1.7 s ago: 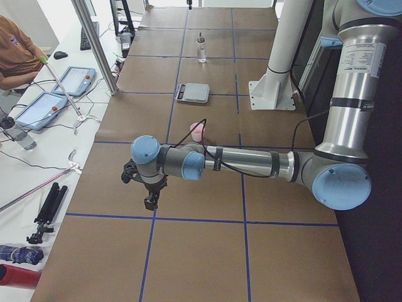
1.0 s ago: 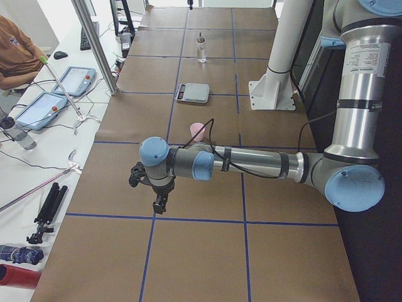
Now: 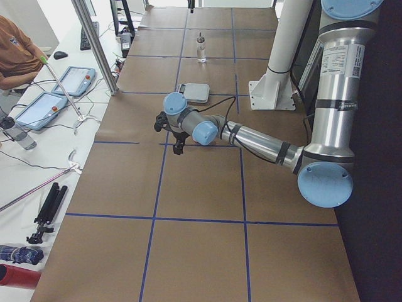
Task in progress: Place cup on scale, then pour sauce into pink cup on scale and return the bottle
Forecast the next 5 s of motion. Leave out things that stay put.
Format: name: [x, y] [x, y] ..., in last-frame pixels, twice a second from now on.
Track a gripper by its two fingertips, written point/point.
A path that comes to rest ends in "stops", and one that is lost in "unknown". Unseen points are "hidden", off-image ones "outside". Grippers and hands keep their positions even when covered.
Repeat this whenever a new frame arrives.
pink cup: hidden [197, 132] [197, 131] [198, 130] [198, 129] [196, 112] [192, 89] [192, 84] stops
robot's left gripper: [180, 154]/[188, 138] [190, 144]/[196, 130] [192, 142]/[197, 128] [194, 141]/[198, 128] [197, 135]/[198, 133] [194, 119]/[194, 119] [193, 91]/[193, 91] [194, 87]/[194, 87] [195, 87]/[195, 87] [196, 88]/[196, 87] [196, 85]/[196, 80]

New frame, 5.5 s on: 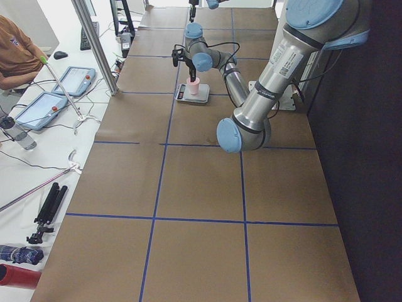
robot's left gripper: [193, 82]/[192, 75] [188, 81]/[188, 74] [183, 81]/[183, 74] [180, 83]/[179, 75] [179, 86]/[179, 79] stops
robot's right gripper: [193, 23]/[192, 22] [205, 31]/[203, 31] [215, 40]/[213, 40] [217, 50]/[215, 49] [214, 54]/[212, 50] [212, 53]/[210, 48] [209, 52]/[208, 47] [206, 54]/[206, 48] [205, 54]/[205, 48] stops

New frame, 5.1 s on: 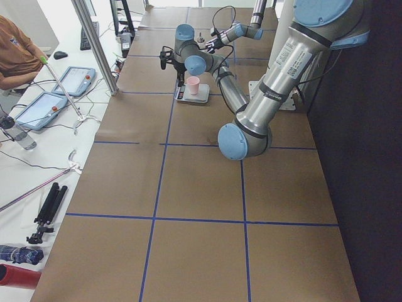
robot's left gripper: [180, 86]/[180, 79] [180, 87]/[180, 79] [180, 87]/[180, 80] [179, 88]/[179, 80] [179, 87]/[179, 79] [180, 86]/[179, 78] [181, 86]/[181, 79] [182, 89]/[182, 82] [183, 94]/[182, 87] [183, 98]/[183, 91] [183, 100]/[184, 93]
robot's right gripper: [202, 56]/[203, 50] [202, 57]/[202, 50] [201, 57]/[202, 50] [201, 56]/[201, 51] [198, 56]/[198, 51] [195, 59]/[194, 53] [193, 61]/[193, 54] [193, 64]/[192, 56] stops

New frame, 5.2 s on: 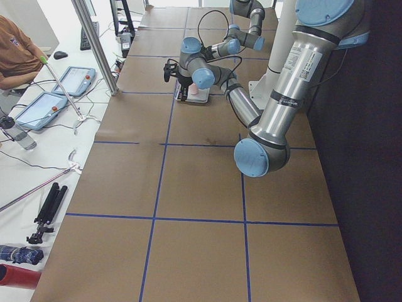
robot's left gripper: [183, 101]/[184, 94] [183, 105]/[183, 98] [182, 108]/[183, 101] stops
robot's right gripper: [192, 64]/[189, 54] [192, 64]/[189, 54] [192, 63]/[188, 53] [191, 63]/[187, 55] [190, 64]/[187, 55] [190, 62]/[186, 54] [188, 61]/[185, 53] [187, 58]/[184, 51] [186, 55]/[183, 47] [186, 51]/[183, 44] [187, 48]/[184, 40]

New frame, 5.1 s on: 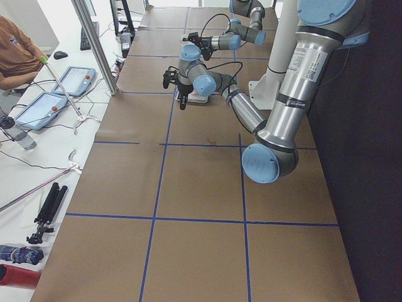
robot's left gripper: [183, 109]/[184, 102] [183, 109]/[184, 102] [183, 109]/[184, 102] [183, 109]/[184, 101] [183, 108]/[185, 100] [183, 107]/[185, 100] [183, 107]/[185, 99] [184, 105]/[186, 96] stops
robot's right gripper: [187, 48]/[184, 40] [187, 47]/[184, 39] [188, 47]/[184, 39] [189, 51]/[186, 41] [191, 56]/[188, 46] [193, 56]/[191, 46] [194, 54]/[194, 47] [194, 51]/[195, 45] [195, 52]/[196, 47] stops

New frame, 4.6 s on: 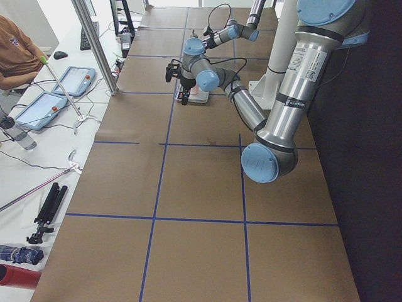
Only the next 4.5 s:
robot's left gripper: [184, 104]/[187, 94] [185, 104]/[187, 93] [185, 104]/[187, 93] [185, 104]/[187, 93] [185, 104]/[187, 93] [185, 103]/[187, 93] [185, 103]/[187, 92] [185, 104]/[187, 93] [187, 112]/[189, 101] [181, 131]/[186, 120]
robot's right gripper: [194, 54]/[196, 49] [195, 54]/[196, 49] [196, 56]/[198, 51] [197, 57]/[198, 52] [198, 57]/[200, 50] [200, 58]/[201, 51] [207, 56]/[208, 48] [214, 50]/[214, 43] [209, 38]/[208, 31] [201, 21]/[200, 15]

